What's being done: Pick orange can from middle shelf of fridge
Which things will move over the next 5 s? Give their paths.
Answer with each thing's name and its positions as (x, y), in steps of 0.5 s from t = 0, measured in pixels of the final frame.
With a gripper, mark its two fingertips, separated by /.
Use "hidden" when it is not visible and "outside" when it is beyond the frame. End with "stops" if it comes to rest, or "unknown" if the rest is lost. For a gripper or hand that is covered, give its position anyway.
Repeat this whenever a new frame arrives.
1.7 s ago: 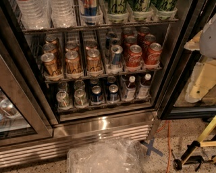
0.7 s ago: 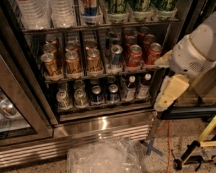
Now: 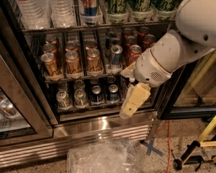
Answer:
robot gripper: (122, 116)/(121, 73) (115, 121)/(116, 77) (99, 129)/(106, 84) (79, 140)/(92, 92) (59, 151)/(79, 101) (49, 151)/(73, 102) (40, 147)/(72, 102) (39, 143)/(77, 103) (44, 140)/(85, 105) (49, 135)/(91, 104) (49, 127)/(92, 98)

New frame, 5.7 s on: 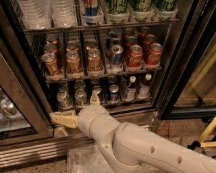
robot gripper: (50, 115)/(94, 91) (51, 111)/(95, 89) (51, 106)/(95, 86) (53, 101)/(98, 83) (54, 100)/(99, 82) (59, 92)/(101, 77) (66, 83)/(100, 74) (72, 81)/(101, 73) (76, 78)/(103, 71) (79, 75)/(106, 69) (80, 73)/(107, 67)

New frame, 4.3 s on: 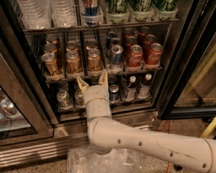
robot gripper: (78, 76)/(105, 70) (80, 74)/(106, 67) (81, 71)/(108, 65) (83, 68)/(109, 63) (84, 66)/(109, 61) (85, 63)/(110, 58) (85, 62)/(110, 57) (86, 61)/(108, 57) (86, 61)/(106, 57) (86, 61)/(104, 57) (86, 60)/(104, 57)

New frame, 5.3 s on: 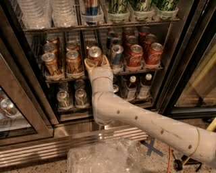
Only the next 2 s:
orange LaCroix can: (95, 58) (94, 58) (96, 56) (101, 59) (105, 63)
robot gripper: (86, 59)/(104, 56) (84, 60)/(104, 56) (85, 59)/(106, 55) (88, 63)/(111, 58) (91, 69)/(113, 63)

